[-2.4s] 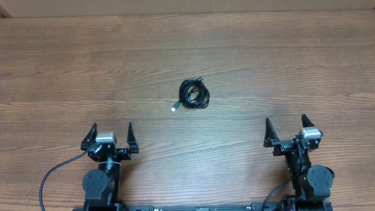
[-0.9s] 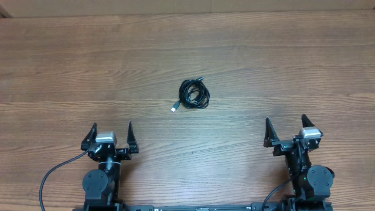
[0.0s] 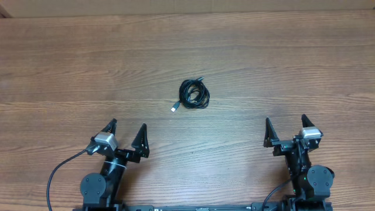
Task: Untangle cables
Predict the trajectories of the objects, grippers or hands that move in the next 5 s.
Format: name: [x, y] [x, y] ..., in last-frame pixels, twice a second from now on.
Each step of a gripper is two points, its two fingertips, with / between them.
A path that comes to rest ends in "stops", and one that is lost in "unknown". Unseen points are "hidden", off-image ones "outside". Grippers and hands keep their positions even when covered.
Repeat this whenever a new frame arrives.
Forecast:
robot's left gripper: [115, 120]/[143, 123] [112, 123]/[141, 128] [107, 111]/[140, 115] [111, 96]/[143, 99] [137, 94]/[162, 92] [150, 93]/[177, 87] [152, 97]/[179, 91] [156, 98]/[181, 91] [154, 98]/[180, 91] [154, 98]/[180, 91] [162, 96]/[173, 93]
robot's right gripper: [269, 119]/[301, 115] [253, 127]/[282, 114] [247, 140]/[272, 116] [260, 124]/[291, 107] [246, 91]/[266, 87] [216, 88]/[238, 94] [201, 83]/[222, 87] [199, 83]/[216, 86] [198, 86]/[206, 87] [197, 90]/[197, 90] [192, 64]/[192, 64]

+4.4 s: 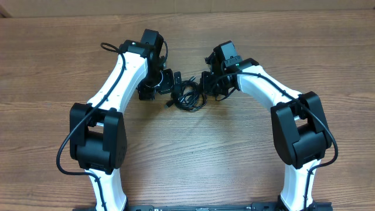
short black USB cable: [191, 95] [197, 91] [194, 92] [203, 92] [204, 90] [199, 86] [200, 82] stops
long black cable: [189, 96] [197, 96] [196, 102] [203, 113] [205, 119] stops
looped black cable: [188, 97] [196, 96] [195, 103] [196, 114] [195, 120] stops
robot's left gripper: [154, 98]/[180, 91] [160, 96]/[176, 92] [155, 98]/[180, 91] [150, 100]/[176, 92] [159, 84]/[177, 76] [165, 70]/[183, 68] [181, 77]/[193, 85] [196, 70]/[204, 84] [201, 74]/[203, 80] [199, 77]/[202, 82] [200, 79]/[200, 80]
robot's right gripper: [198, 90]/[198, 90] [193, 69]/[193, 69] [190, 51]/[190, 51] [223, 9]/[223, 9] [213, 27]/[213, 27] [207, 1]/[207, 1] outside outside outside outside outside

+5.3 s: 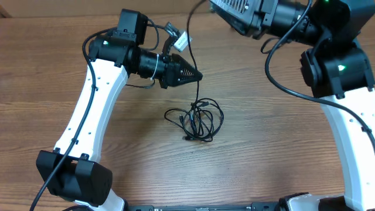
short black USB cable: [199, 81] [202, 83] [200, 77] [198, 70] [196, 69] [194, 67] [194, 67] [193, 68] [192, 71] [190, 78] [194, 64]
long black cable: [203, 120] [201, 118] [196, 114] [191, 110] [187, 108] [183, 108] [182, 107] [181, 106] [181, 107] [182, 108] [185, 111]
looped black cable: [193, 121] [190, 122] [188, 121] stops
robot's left gripper: [200, 76]/[200, 76] [192, 61]/[192, 61] [191, 23]/[191, 23] [192, 6]/[192, 6] [192, 0]/[192, 0] outside outside outside [187, 2]/[187, 2] [148, 31]/[155, 19] [140, 48]/[151, 37]
robot's right gripper: outside/[213, 5] [235, 19]/[244, 36] [214, 65]/[234, 70] [189, 75]/[214, 70] [189, 62]/[204, 60] [194, 59]/[194, 59] [188, 57]/[204, 55] [188, 51]/[197, 50] [191, 52]/[191, 52] [185, 51]/[185, 51] [195, 22]/[195, 22]

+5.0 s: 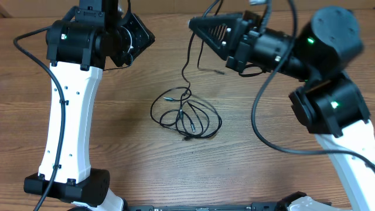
short black USB cable: [195, 63] [193, 75] [191, 87] [189, 87] [186, 87] [185, 87] [185, 87] [185, 82] [187, 49] [185, 38] [134, 21]
long black cable: [185, 111] [184, 105] [183, 98] stops
robot's left gripper: [140, 47]/[151, 36] [143, 49]/[154, 38] [164, 49]/[175, 24] [181, 58]/[188, 23] [184, 53]/[188, 31] [185, 47]/[187, 38] [186, 43]/[186, 42] [183, 38]/[183, 37] outside outside outside
robot's right gripper: [193, 23]/[193, 23] [195, 39]/[195, 39] [186, 80]/[186, 80] [183, 84]/[183, 84] [177, 74]/[177, 74] [177, 76]/[177, 76] [177, 77]/[177, 77] [177, 82]/[181, 72] [212, 69]/[227, 70] [219, 75]/[235, 77] [219, 77]/[236, 79]

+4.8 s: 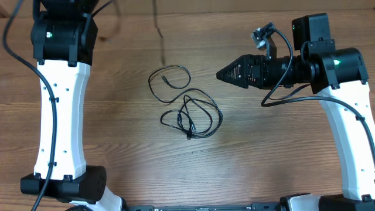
short black USB cable: [146, 21] [110, 23] [138, 33] [86, 39] [78, 54] [76, 57] [76, 57] [76, 57] [75, 57] [65, 49] [60, 51]
robot's left gripper: outside outside outside [11, 32]/[13, 20] [33, 69]/[44, 49] [97, 72]/[117, 60] [95, 81]/[115, 65] [107, 75]/[115, 65] [105, 72]/[106, 71] [74, 46]/[74, 46] [77, 65]/[87, 49]
robot's right gripper: [219, 76]/[236, 78] [219, 78]/[236, 79] [220, 84]/[238, 86] [222, 90]/[242, 93] [223, 90]/[243, 93] [223, 92]/[243, 94] stops

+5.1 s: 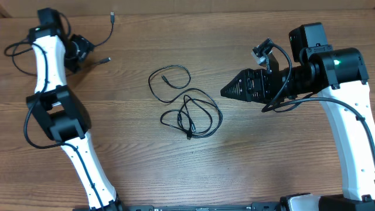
robot's left gripper: [83, 66]/[93, 52] [67, 71]/[79, 58] [72, 84]/[77, 77] [83, 63]/[83, 63] [79, 61]/[79, 61] [47, 80]/[47, 80] [51, 82]/[51, 82] [51, 71]/[51, 71] [69, 51]/[69, 51] [75, 35]/[75, 34] [83, 71]/[102, 53]
robot's right gripper: [223, 94]/[243, 97] [223, 94]/[243, 97] [223, 93]/[243, 95] [224, 95]/[244, 99] [224, 97]/[244, 101] [224, 96]/[244, 99] [224, 97]/[244, 100] [225, 100]/[245, 104] stops

